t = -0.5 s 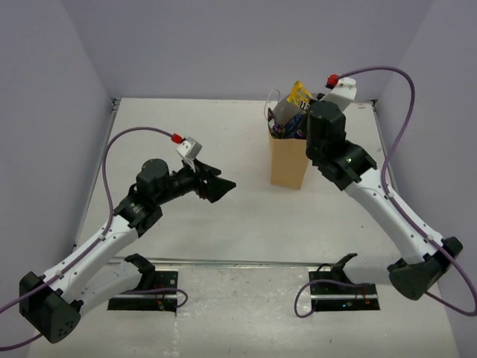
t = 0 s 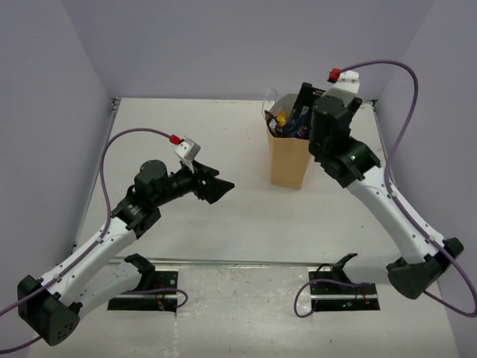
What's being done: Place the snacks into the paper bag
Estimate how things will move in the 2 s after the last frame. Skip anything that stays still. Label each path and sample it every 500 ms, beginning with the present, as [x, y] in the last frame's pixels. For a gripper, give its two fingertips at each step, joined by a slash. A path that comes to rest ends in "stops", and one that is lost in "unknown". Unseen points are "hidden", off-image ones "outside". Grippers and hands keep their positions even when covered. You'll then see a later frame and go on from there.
robot's left gripper: [219, 171]/[233, 184] [217, 170]/[232, 184] [214, 174]/[230, 189] [207, 174]/[225, 189] [207, 175]/[226, 189]
robot's right gripper: [304, 98]/[335, 107] [322, 143]/[351, 151] [315, 170]/[339, 182] [309, 178]/[331, 190] [310, 178]/[331, 191]

